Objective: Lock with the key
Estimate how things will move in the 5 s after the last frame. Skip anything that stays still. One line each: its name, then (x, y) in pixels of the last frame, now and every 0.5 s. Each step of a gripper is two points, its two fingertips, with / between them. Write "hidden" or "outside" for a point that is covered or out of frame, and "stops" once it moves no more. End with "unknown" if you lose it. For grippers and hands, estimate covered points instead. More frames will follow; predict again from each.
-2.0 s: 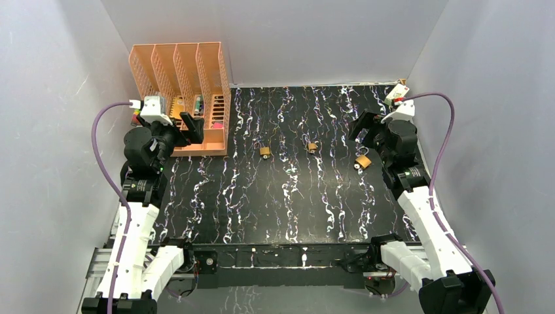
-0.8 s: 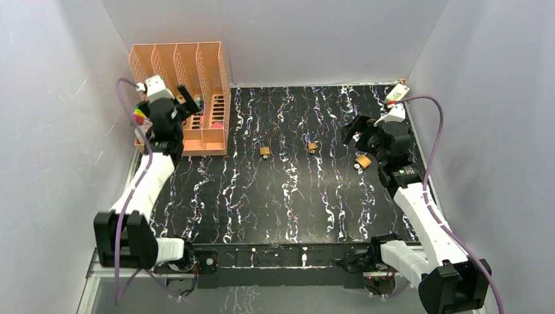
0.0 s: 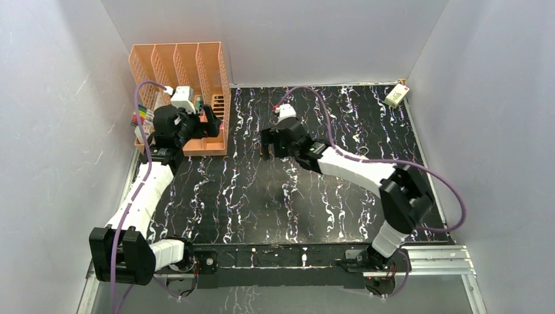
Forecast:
small silver key: (265, 157) (265, 157) hidden hidden hidden hidden hidden (277, 166) (275, 166) hidden hidden
robot's left gripper: (196, 120)/(220, 120) (215, 123)/(233, 136) (206, 125)/(228, 135) (203, 124)/(225, 134) (203, 125)/(225, 135) (221, 132)/(237, 145) (242, 146)/(244, 159) (250, 151)/(251, 162) (255, 154)/(257, 161) (255, 155)/(256, 158) (256, 155)/(256, 156)
robot's right gripper: (263, 149)/(284, 143) (253, 149)/(274, 144) (256, 151)/(274, 148) (261, 152)/(274, 149) (262, 150)/(270, 148) (270, 156)/(276, 151) (270, 161)/(274, 154) (266, 159)/(269, 153) stops

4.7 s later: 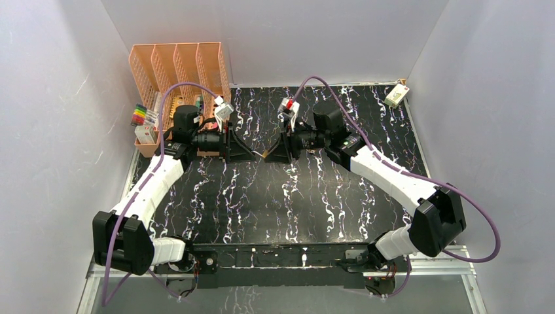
large brass padlock: (263, 154) (263, 152) (263, 145) (263, 129) (263, 124) (264, 127) (264, 127) (263, 136) (276, 146) (272, 139) (271, 136)
small silver key: hidden hidden (275, 149) (276, 132) (276, 127) hidden hidden hidden hidden hidden hidden
robot's left gripper: (255, 155)/(256, 158) (256, 155)/(256, 156) (256, 147)/(256, 147) (255, 126)/(255, 127) (255, 122)/(255, 123) (255, 122)/(255, 123) (255, 124)/(255, 125) (255, 124)/(255, 126) (255, 121)/(255, 138) (260, 133)/(259, 141) (262, 138)/(261, 142)
robot's right gripper: (264, 158)/(267, 152) (264, 158)/(267, 152) (272, 147)/(279, 129) (282, 145)/(285, 123) (273, 145)/(272, 124) (267, 139)/(266, 124) (265, 131)/(265, 125) (262, 127)/(262, 124) (277, 140)/(276, 138) (275, 137)/(274, 135) (273, 132)/(272, 130)

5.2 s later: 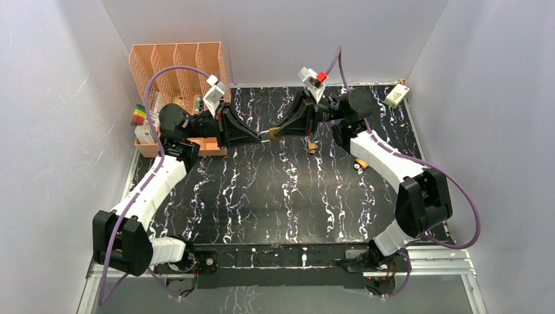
robot's right gripper: (273, 133)/(272, 131) (273, 134)/(272, 132) (272, 133)/(271, 131) (268, 134)/(267, 133) (266, 134)/(265, 132) (266, 133)/(265, 131) (262, 132)/(261, 130) (257, 130)/(257, 128) (258, 130)/(257, 128) (269, 132)/(268, 130) (266, 131)/(266, 129)

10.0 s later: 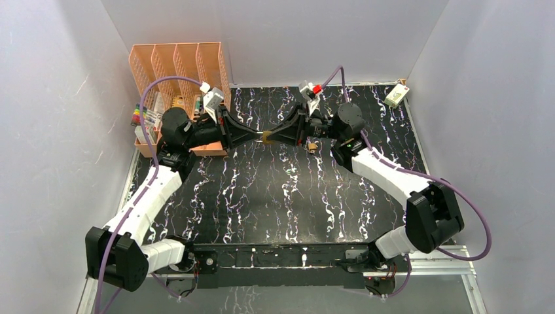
large brass padlock: (266, 137) (265, 130) (266, 128) (267, 128) (267, 128) (262, 129) (248, 139) (232, 150) hidden hidden hidden
small silver key: hidden (277, 131) (278, 129) (278, 129) (278, 129) (312, 122) (296, 134) (266, 150) hidden hidden hidden
robot's left gripper: (260, 133)/(260, 134) (258, 128)/(258, 128) (259, 125)/(260, 126) (260, 124)/(260, 125) (260, 125)/(260, 126) (254, 127)/(255, 127) (237, 128)/(238, 128) (229, 149)/(230, 149) (235, 147)/(236, 147) stops
robot's right gripper: (265, 136)/(266, 133) (290, 129)/(292, 116) (282, 138)/(283, 126) (276, 137)/(277, 125) (275, 128)/(275, 128) (318, 120)/(318, 120) (294, 131)/(294, 131) (266, 150)/(266, 150) (251, 143)/(251, 143) (252, 145)/(252, 145) (249, 141)/(249, 141)

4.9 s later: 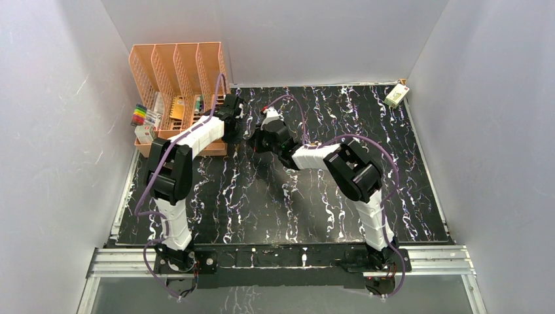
robot's left gripper: (235, 143)/(236, 143) (234, 143)/(235, 143) (234, 143)/(235, 143) (232, 143)/(238, 144) (230, 142)/(240, 143) (222, 128)/(239, 127) (201, 116)/(226, 111) (213, 118)/(235, 114) stops
robot's right gripper: (248, 141)/(248, 141) (248, 141)/(248, 141) (247, 141)/(247, 141) (249, 145)/(250, 145) (245, 144)/(251, 145) (249, 130)/(261, 131) (294, 127)/(316, 128) (305, 156)/(325, 154) (306, 146)/(320, 144) (308, 146)/(319, 144) (307, 145)/(316, 143)

